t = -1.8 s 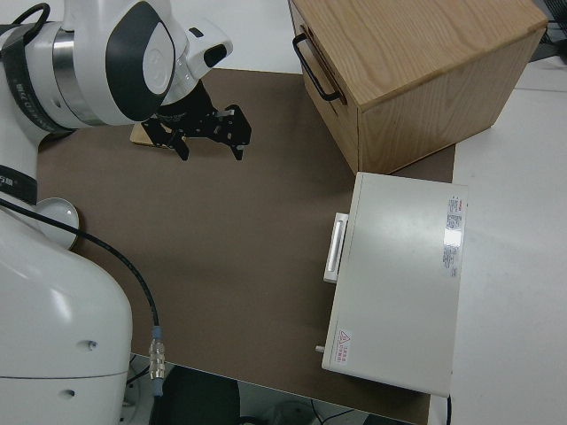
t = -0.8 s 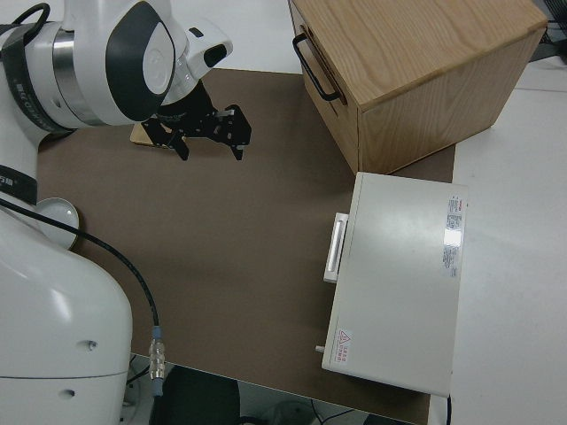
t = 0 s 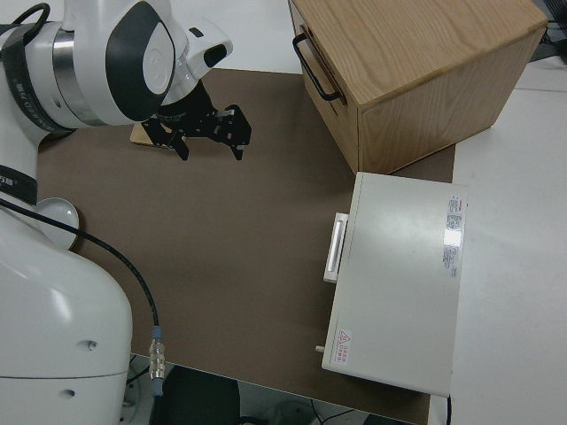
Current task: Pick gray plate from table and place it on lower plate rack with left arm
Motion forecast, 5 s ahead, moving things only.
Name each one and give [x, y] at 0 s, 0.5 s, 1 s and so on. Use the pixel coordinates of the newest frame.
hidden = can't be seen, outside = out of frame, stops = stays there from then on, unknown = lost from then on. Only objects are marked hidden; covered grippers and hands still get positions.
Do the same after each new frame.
gray plate: [51, 225] [51, 225] [51, 225] [51, 225] [51, 225] [51, 225] [51, 223] [50, 218] [46, 210] [28, 189] hidden

